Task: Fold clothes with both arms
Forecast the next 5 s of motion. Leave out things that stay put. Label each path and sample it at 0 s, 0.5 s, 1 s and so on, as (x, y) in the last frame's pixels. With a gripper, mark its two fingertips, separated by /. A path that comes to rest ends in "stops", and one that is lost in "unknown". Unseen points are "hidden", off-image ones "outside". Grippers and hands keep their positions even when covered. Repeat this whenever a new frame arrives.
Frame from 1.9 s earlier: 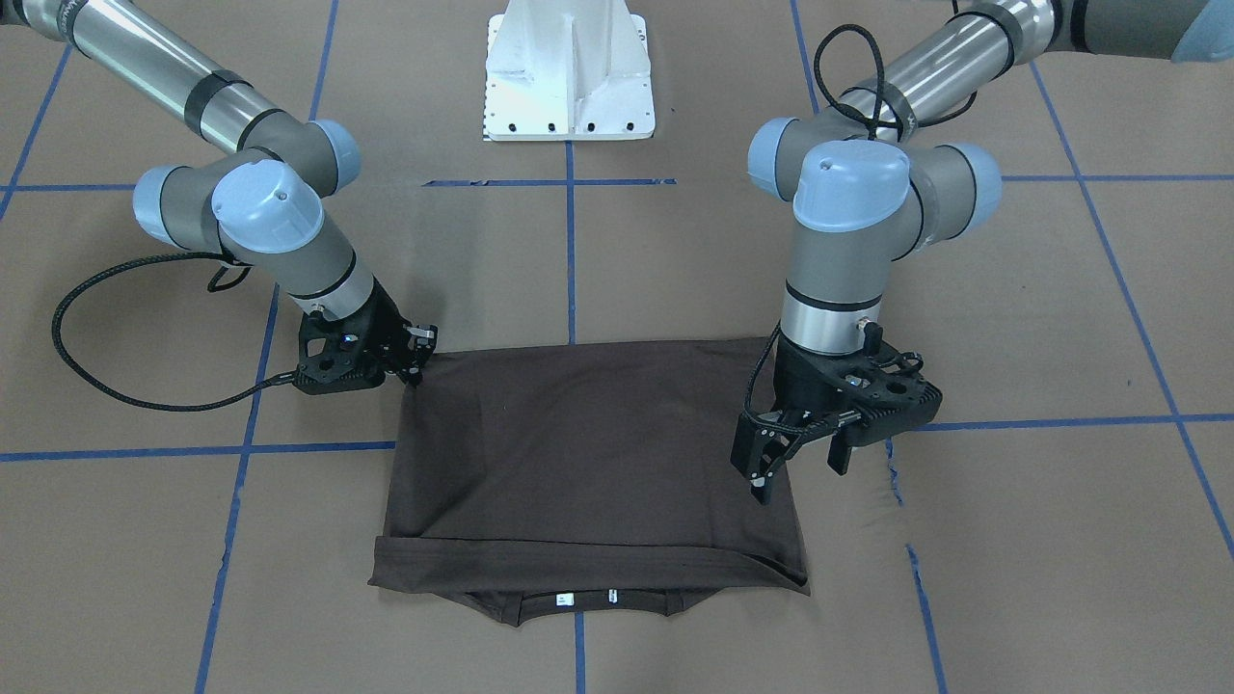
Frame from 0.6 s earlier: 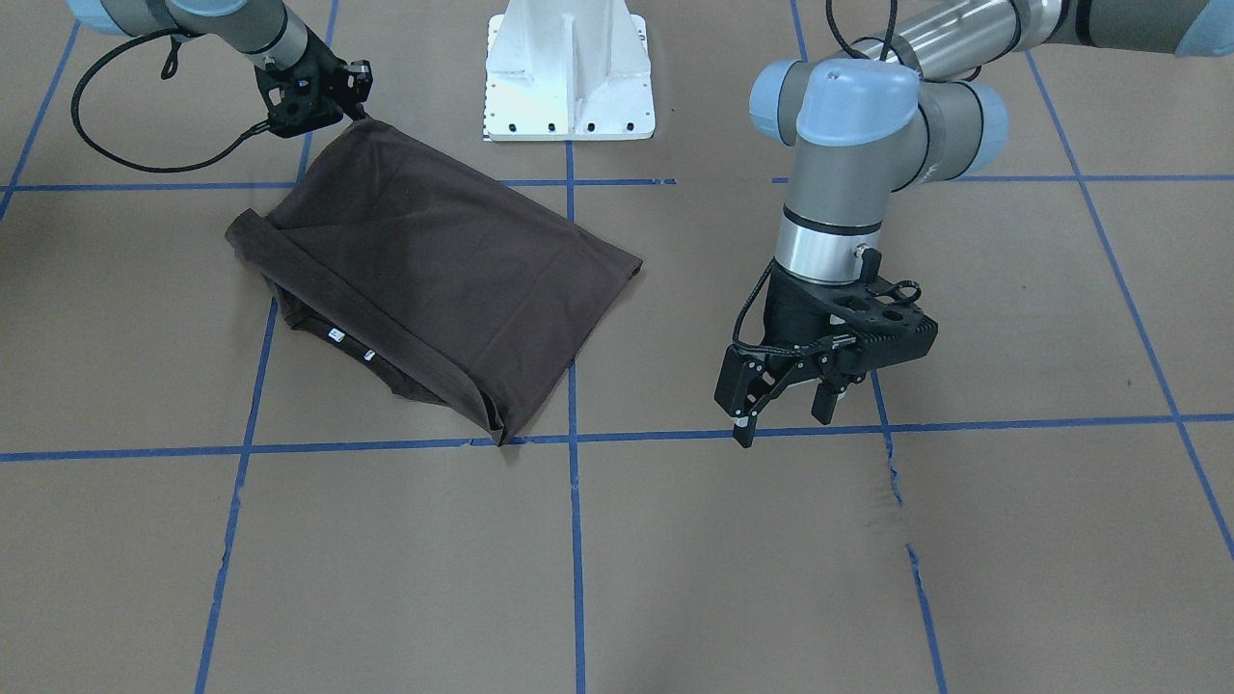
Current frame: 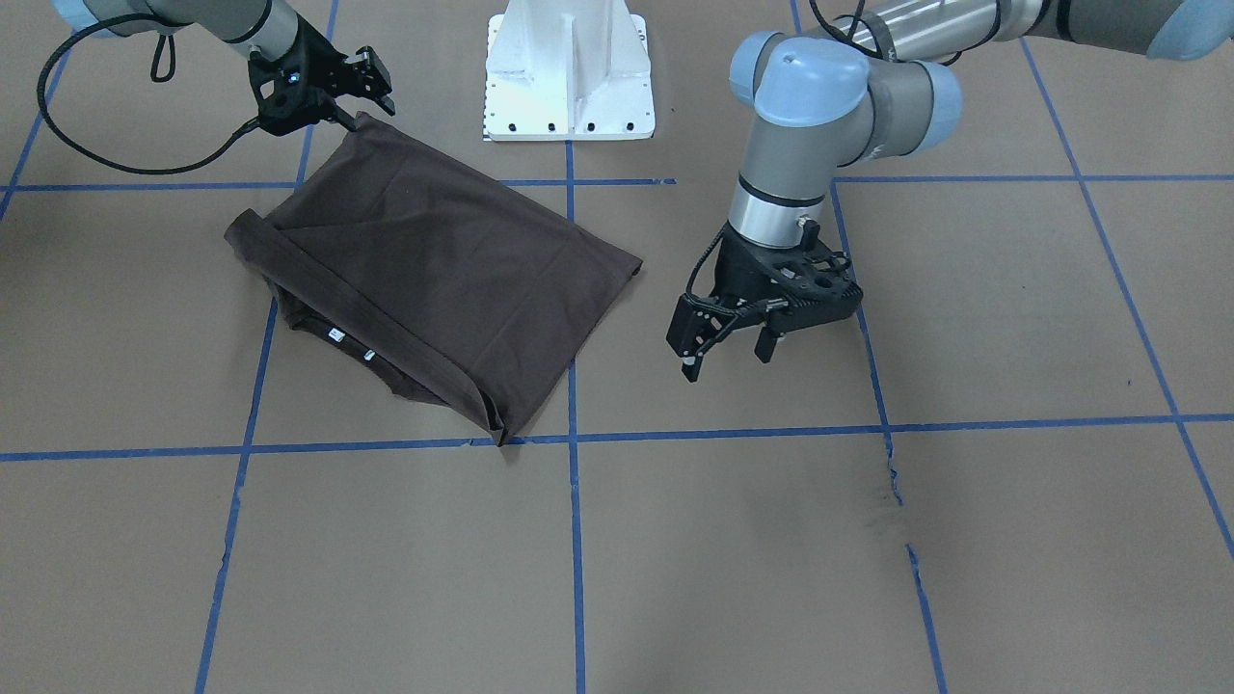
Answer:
dark brown T-shirt: (432, 276) (432, 276) (432, 276) (432, 276) (432, 276) (449, 292) (505, 344) (561, 395) (588, 420) stops
robot's left gripper: (729, 335)/(667, 352) (650, 256)/(606, 276) (640, 251)/(605, 268) (639, 256)/(610, 270) (629, 262)/(617, 268) (629, 273)/(628, 273) (702, 371)/(701, 371) (724, 516)/(722, 516) (723, 570)/(717, 572) (748, 543)/(685, 557) (784, 439)/(710, 447)
robot's right gripper: (391, 124)/(348, 144) (377, 153)/(321, 181) (371, 157)/(314, 185) (368, 159)/(311, 186) (365, 157)/(308, 185) (363, 158)/(306, 186) (363, 158)/(306, 186) (363, 166)/(306, 192) (366, 174)/(309, 199) (370, 197)/(310, 218) (443, 236)/(375, 247)

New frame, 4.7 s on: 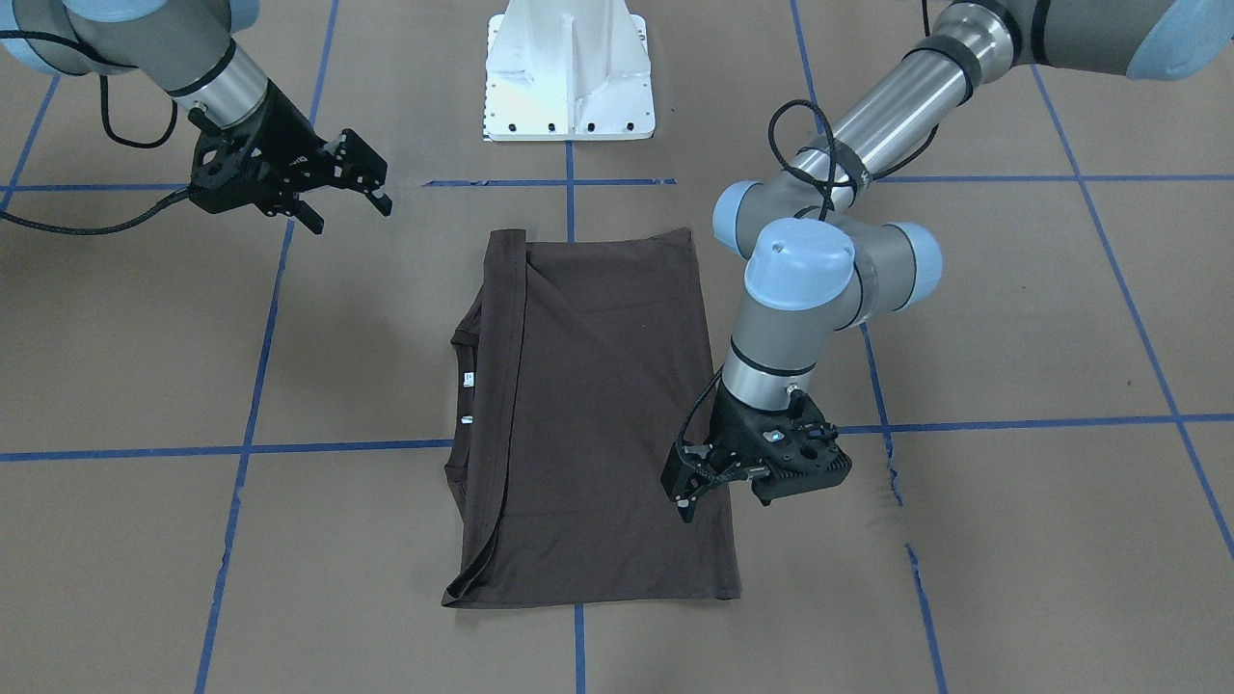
robot's left gripper: (757, 507)/(685, 521) (796, 396)/(722, 399) (810, 346)/(738, 345) (810, 343)/(739, 343) (807, 342)/(736, 341) (798, 340)/(728, 339) (785, 334)/(715, 334) stops
robot's right gripper: (388, 212)/(325, 230) (482, 248)/(412, 255) (538, 263)/(473, 267) (537, 261)/(474, 263) (515, 262)/(452, 262) (492, 261)/(428, 258) (451, 263)/(384, 260) (482, 275)/(413, 278) (525, 303)/(458, 309) stops

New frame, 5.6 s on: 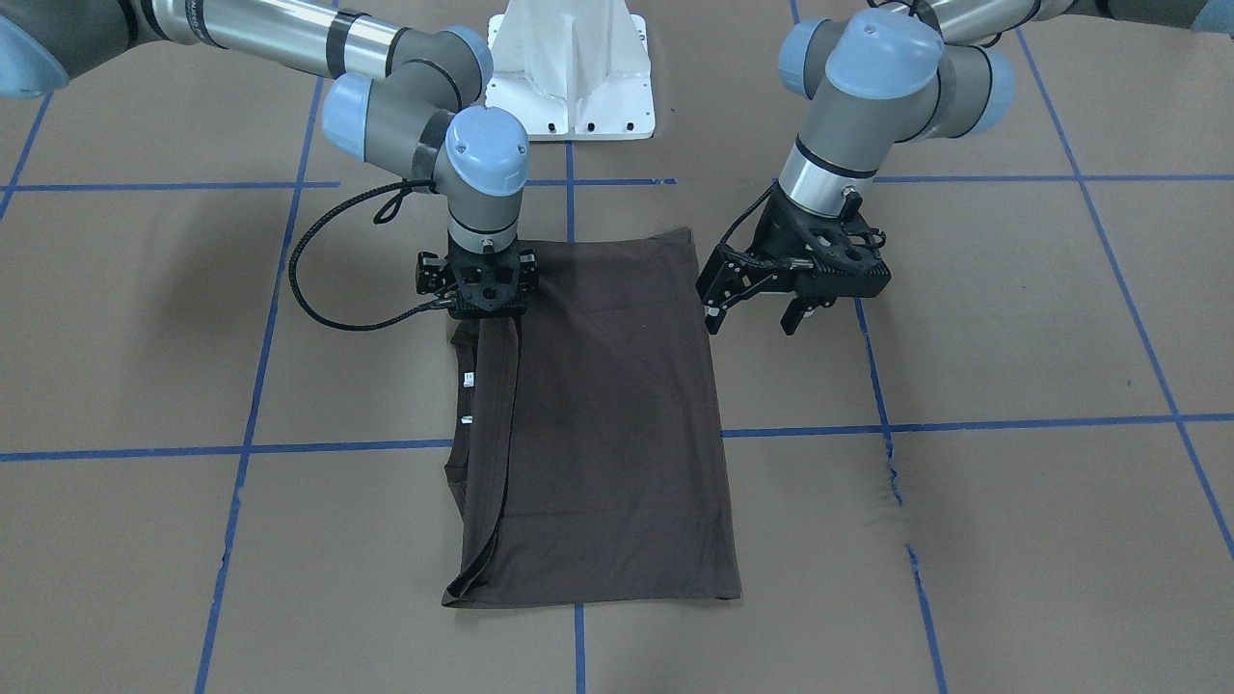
robot's left gripper: (782, 332)/(712, 331) (778, 332)/(708, 330) (776, 331)/(706, 330) (759, 317)/(693, 319) (712, 265)/(660, 278) (703, 244)/(657, 263) (700, 243)/(657, 261) (698, 245)/(659, 262) (684, 254)/(671, 260) (676, 247)/(675, 247) (677, 239)/(676, 239)
robot's right gripper: (507, 299)/(444, 302) (480, 308)/(415, 308) (410, 305)/(341, 305) (431, 298)/(358, 302) (463, 270)/(388, 277) (470, 264)/(396, 272) (470, 264)/(396, 271) (469, 264)/(395, 271) (468, 264)/(394, 271) (474, 261)/(400, 264) (515, 239)/(456, 226)

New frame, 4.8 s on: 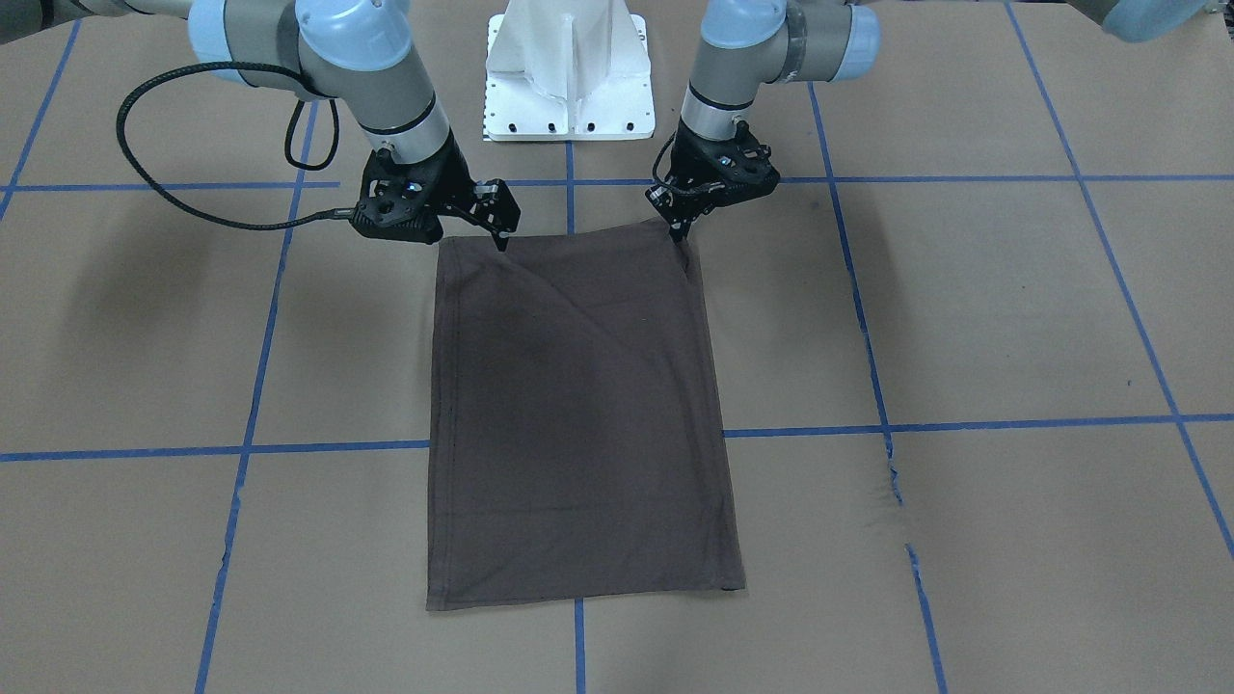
dark brown T-shirt: (578, 420) (578, 420) (578, 420) (578, 420) (578, 420) (577, 418) (577, 417) (577, 415) (580, 402) (590, 356) (596, 353)
robot's left gripper: (677, 240)/(676, 240) (677, 239)/(676, 239) (676, 239)/(675, 239) (677, 240)/(676, 240) (677, 241)/(677, 241) (678, 241)/(677, 241) (678, 241)/(677, 242) (678, 242)/(677, 242) (677, 233)/(676, 233) (670, 178)/(669, 178) (666, 160)/(665, 160)
robot's right gripper: (501, 246)/(435, 240) (525, 235)/(475, 214) (526, 244)/(480, 216) (540, 259)/(495, 229) (534, 268)/(492, 236) (530, 268)/(488, 235) (528, 262)/(501, 241) (520, 253)/(519, 252) (519, 241)/(519, 241) (512, 201)/(511, 201) (516, 203)/(515, 202)

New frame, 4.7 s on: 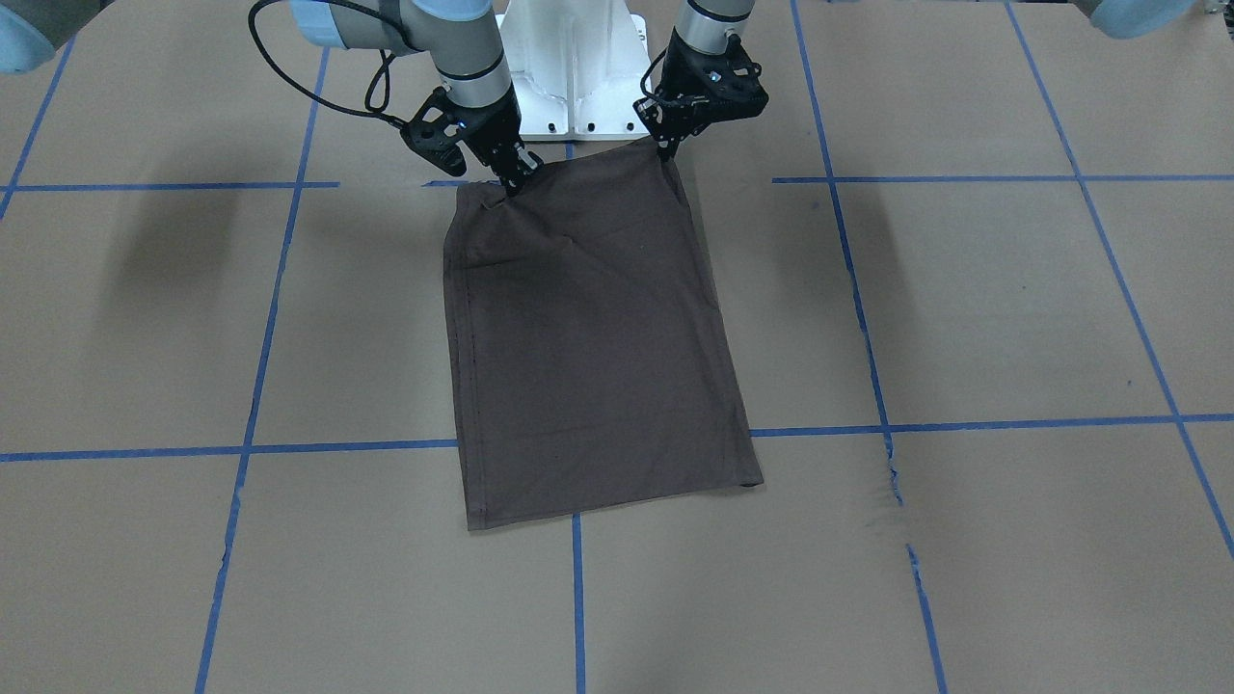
dark brown T-shirt: (594, 339) (598, 361) (602, 383) (605, 404) stops
robot's left gripper: (665, 161)/(664, 161) (677, 178)/(675, 178) (704, 255)/(703, 256) (717, 320)/(716, 321) (754, 450)/(736, 457) (841, 510)/(775, 532) (872, 451)/(806, 466) (892, 439)/(824, 452) stops
robot's right gripper: (513, 193)/(512, 192) (517, 219)/(516, 219) (542, 299)/(541, 299) (551, 378)/(550, 378) (550, 475)/(539, 469) (553, 523)/(496, 499) (585, 433)/(509, 417) (602, 397)/(531, 390) (582, 410)/(512, 407) (552, 435)/(481, 435) (531, 454)/(460, 455)

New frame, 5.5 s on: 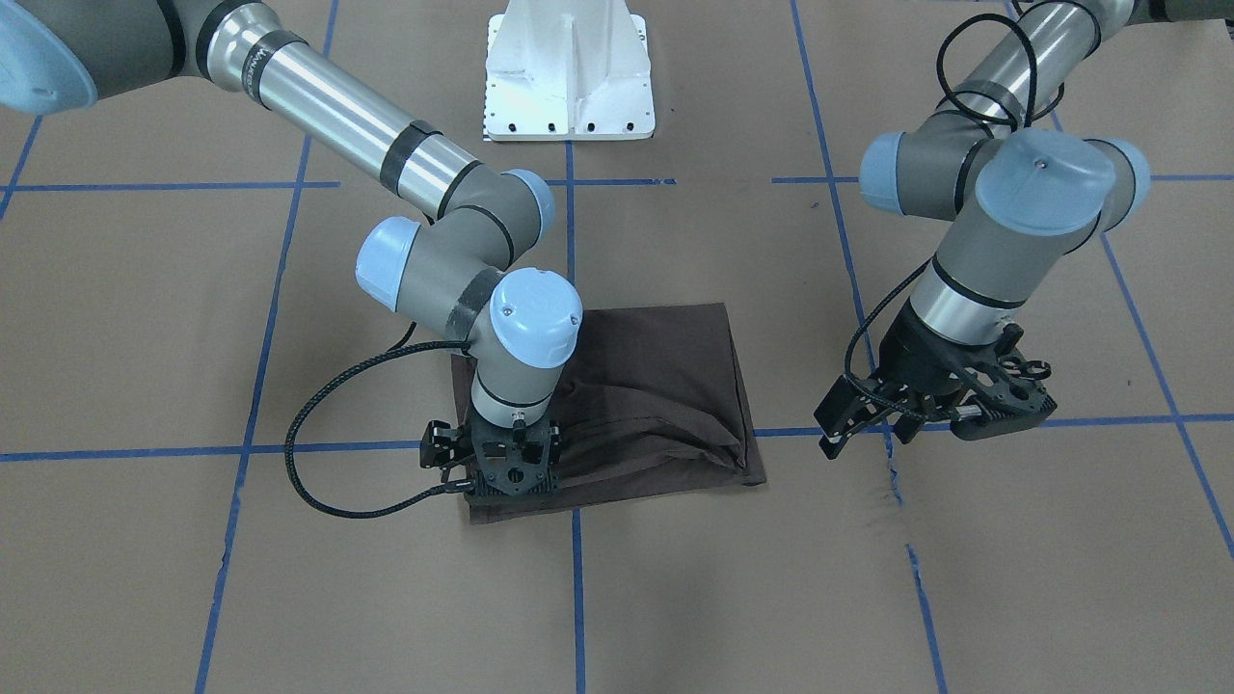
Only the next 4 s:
robot's left gripper: (896, 440)/(828, 452) (896, 438)/(827, 450) (984, 437)/(910, 440) outside/(1186, 386) outside outside outside outside outside
robot's right gripper: (514, 478)/(442, 481) (481, 504)/(404, 511) (355, 518)/(265, 531) outside outside outside outside outside outside

